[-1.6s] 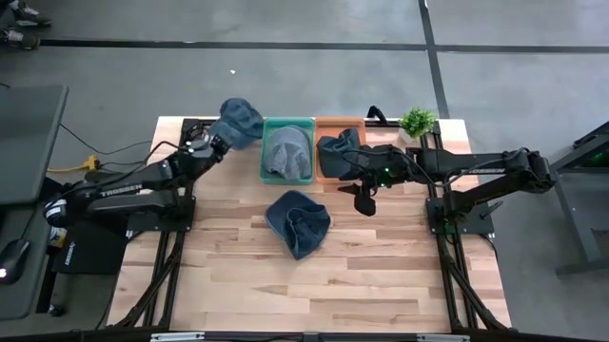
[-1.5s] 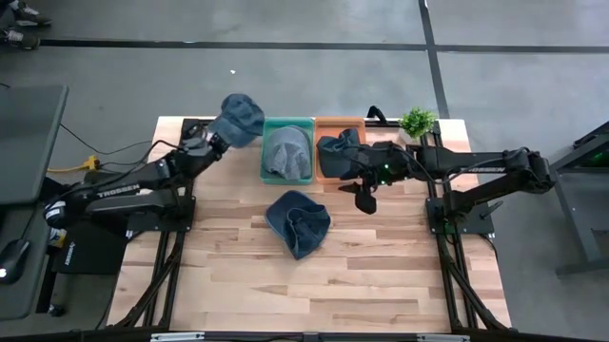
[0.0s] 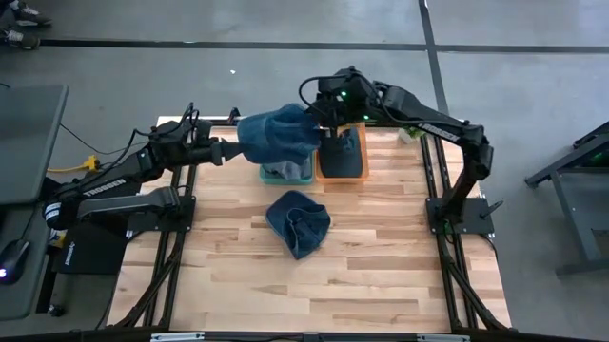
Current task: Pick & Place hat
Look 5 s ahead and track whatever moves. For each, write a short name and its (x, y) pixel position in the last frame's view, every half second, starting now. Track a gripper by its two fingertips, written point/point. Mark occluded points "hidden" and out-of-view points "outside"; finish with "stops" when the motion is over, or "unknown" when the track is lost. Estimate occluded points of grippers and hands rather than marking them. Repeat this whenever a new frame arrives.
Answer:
blue denim cap: (278, 136) (278, 140) (279, 145) (279, 147) (280, 147) (306, 151) (322, 151) (331, 147) (337, 147) stops
robot's left gripper: (250, 145)/(250, 145) (251, 150)/(251, 150) (252, 151)/(252, 151) (253, 152)/(253, 152) (254, 153)/(254, 153) stops
robot's right gripper: (305, 132)/(305, 115) (301, 140)/(300, 124) (297, 157)/(295, 141) (298, 151)/(297, 141) (300, 145)/(300, 145) (312, 137)/(312, 137) (343, 140)/(343, 140) (349, 123)/(349, 123) (344, 123)/(344, 123) (343, 127)/(343, 127) (338, 140)/(338, 140)

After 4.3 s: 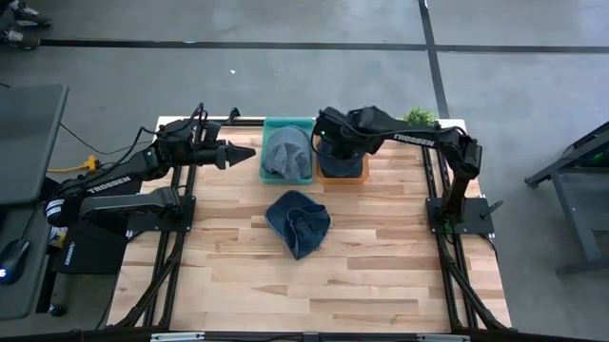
robot's left gripper: (255, 151)/(256, 153) (256, 154)/(256, 156) (256, 154)/(256, 156) (256, 154)/(256, 156) (255, 152)/(256, 154) (255, 151)/(256, 153) (255, 152)/(256, 154) (255, 152)/(256, 154) (255, 153)/(256, 155) (251, 166)/(254, 167) (250, 186)/(255, 186)
robot's right gripper: (349, 128)/(349, 128) (339, 137)/(339, 137) (332, 143)/(332, 143) (336, 143)/(336, 143) (337, 144)/(337, 144) (339, 143)/(339, 143) (335, 146)/(333, 143) (334, 144)/(332, 134) (333, 139)/(333, 128) (334, 151)/(338, 139) (347, 163)/(351, 153)

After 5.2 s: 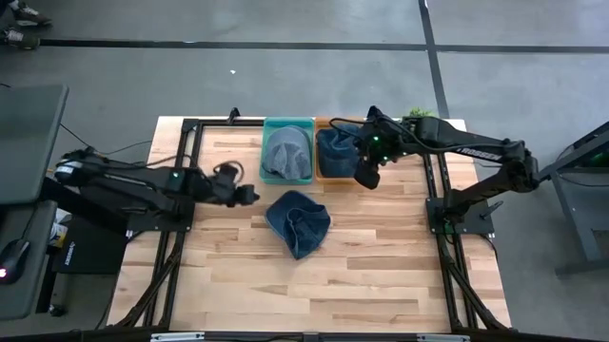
blue denim cap: (299, 223) (299, 223) (299, 223) (299, 223) (299, 224) (300, 224) (301, 222) (306, 218) (307, 207) (308, 197) (309, 186)
robot's left gripper: (253, 196)/(259, 196) (268, 218)/(275, 215) (267, 225)/(274, 222) (264, 225)/(271, 220) (270, 226)/(276, 222) (272, 223)/(276, 220) (276, 221)/(277, 221) (285, 215)/(286, 215) (280, 200)/(280, 200) (283, 190)/(283, 190) (290, 182)/(290, 182)
robot's right gripper: (353, 167)/(357, 157) (366, 166)/(371, 156) (380, 175)/(386, 166) (379, 177)/(385, 169) (377, 175)/(382, 167) (376, 175)/(381, 167) (376, 176)/(380, 168) (374, 179)/(379, 170) (368, 176)/(372, 168) (355, 178)/(356, 168) (354, 177)/(355, 168)

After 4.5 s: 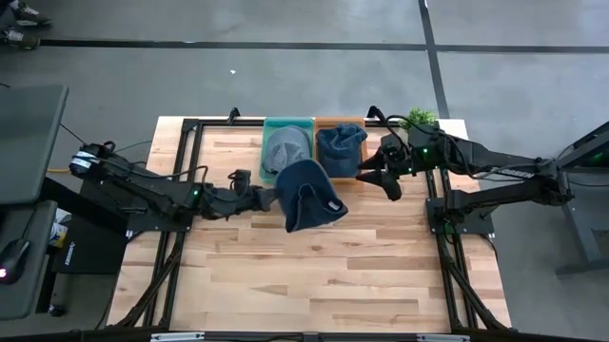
blue denim cap: (308, 197) (309, 186) (309, 176) (311, 174) (313, 174) (313, 174) (312, 179) (313, 186) (323, 159) (337, 142) (344, 134)
robot's left gripper: (283, 190)/(283, 190) (290, 182)/(290, 182) (288, 167)/(288, 168) (293, 165)/(293, 165) (294, 165)/(295, 165) (295, 166)/(296, 167) (297, 171)/(297, 171) (297, 170)/(298, 172) (291, 163)/(293, 169) (272, 159)/(277, 168) (264, 161)/(268, 168)
robot's right gripper: (355, 178)/(356, 168) (354, 177)/(355, 168) (355, 163)/(356, 154) (344, 166)/(347, 153) (324, 174)/(328, 160) (318, 176)/(323, 162) (320, 174)/(320, 174) (322, 172)/(322, 171) (334, 158)/(335, 157) (344, 145)/(344, 145) (347, 142)/(347, 141)

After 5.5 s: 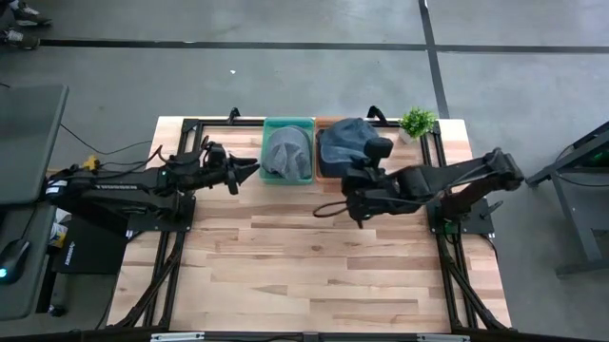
robot's right gripper: (352, 156)/(352, 156) (343, 161)/(343, 160) (349, 155)/(349, 154) (341, 157)/(341, 157) (343, 159)/(343, 159) (344, 157)/(344, 156) (343, 150)/(343, 150) (338, 155)/(338, 155) (337, 162)/(337, 162) (336, 167)/(336, 160) (337, 178)/(338, 165)

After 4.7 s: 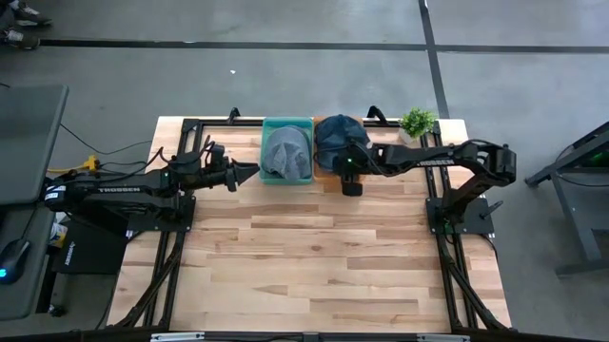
robot's right gripper: (337, 171)/(338, 161) (337, 179)/(338, 166) (335, 184)/(338, 170) (348, 173)/(350, 166) (360, 149)/(360, 149) (355, 141)/(355, 141) (369, 135)/(369, 135) (355, 140)/(355, 140) (348, 144)/(348, 144) (349, 149)/(349, 149) (352, 145)/(352, 145)

